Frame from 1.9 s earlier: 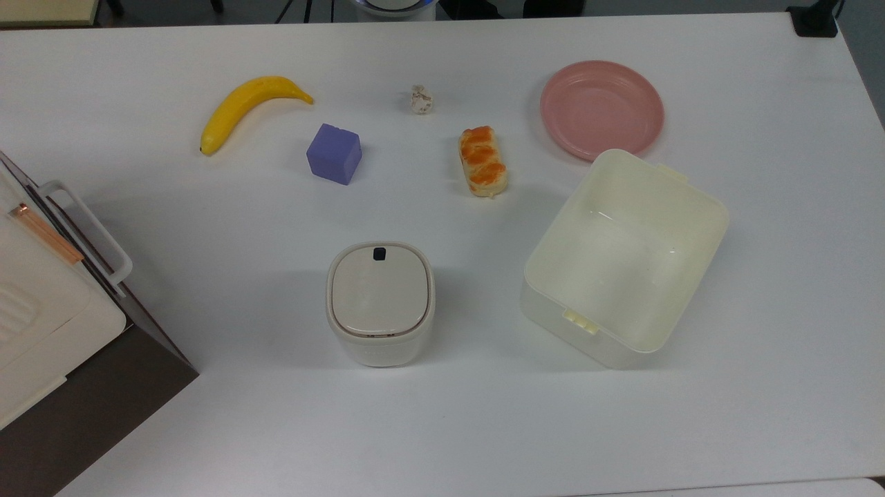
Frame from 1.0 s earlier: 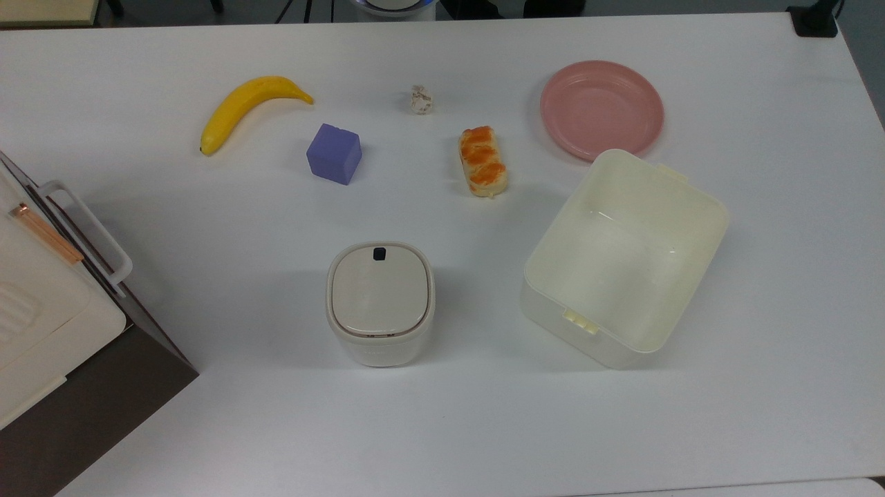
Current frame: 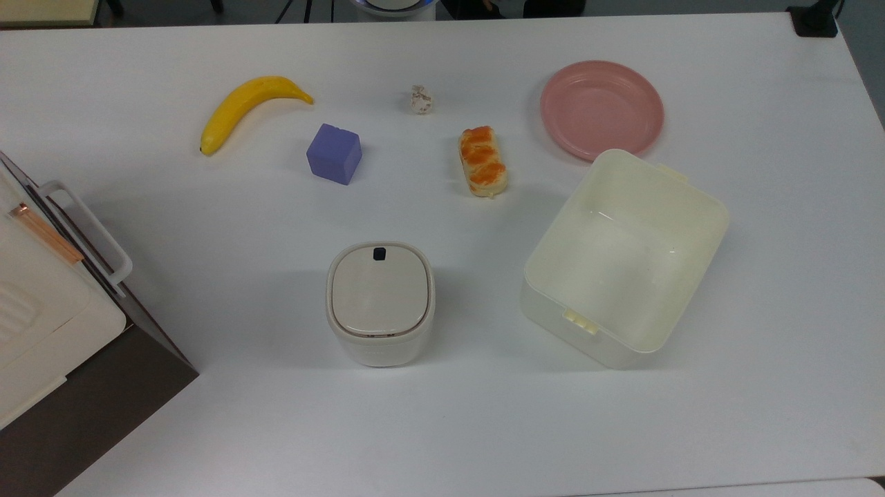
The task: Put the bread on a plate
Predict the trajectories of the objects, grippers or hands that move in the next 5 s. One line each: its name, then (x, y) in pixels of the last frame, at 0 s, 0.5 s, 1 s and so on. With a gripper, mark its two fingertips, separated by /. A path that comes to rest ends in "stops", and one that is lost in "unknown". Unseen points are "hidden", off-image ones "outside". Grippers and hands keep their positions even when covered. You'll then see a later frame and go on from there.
gripper: outside outside outside outside outside outside/(372, 7) (322, 42)/(392, 44) (376, 74)/(440, 69) (436, 107)/(492, 97) (435, 135)/(487, 124) (441, 139)/(489, 127)

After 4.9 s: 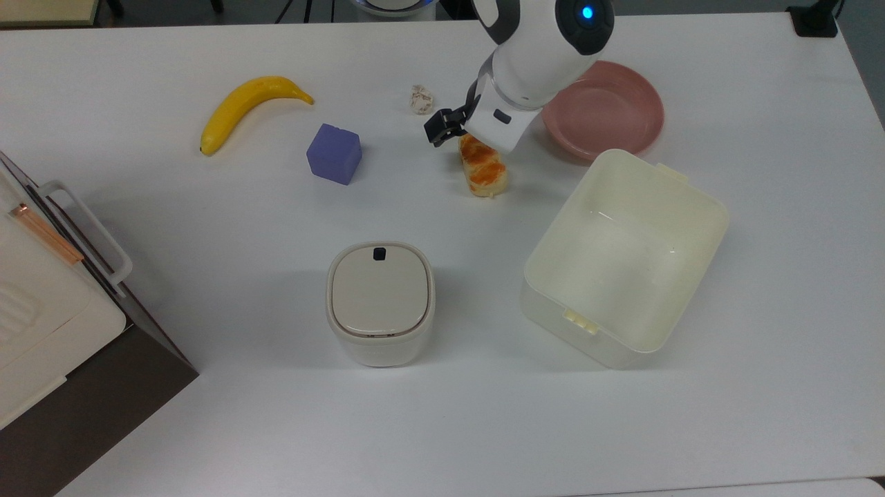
bread roll: (483, 162) (483, 162) (480, 164) (482, 165) (502, 156) (537, 125) (584, 98) (578, 117) stops
gripper: (438, 139)/(485, 128) (453, 140)/(497, 126) (459, 141)/(481, 134) (469, 138)/(471, 138) (488, 129)/(488, 128) (527, 92)/(528, 91) (574, 66)/(575, 66) (567, 71)/(584, 63) (560, 69)/(602, 55) (464, 46)/(529, 52) outside/(374, 12)

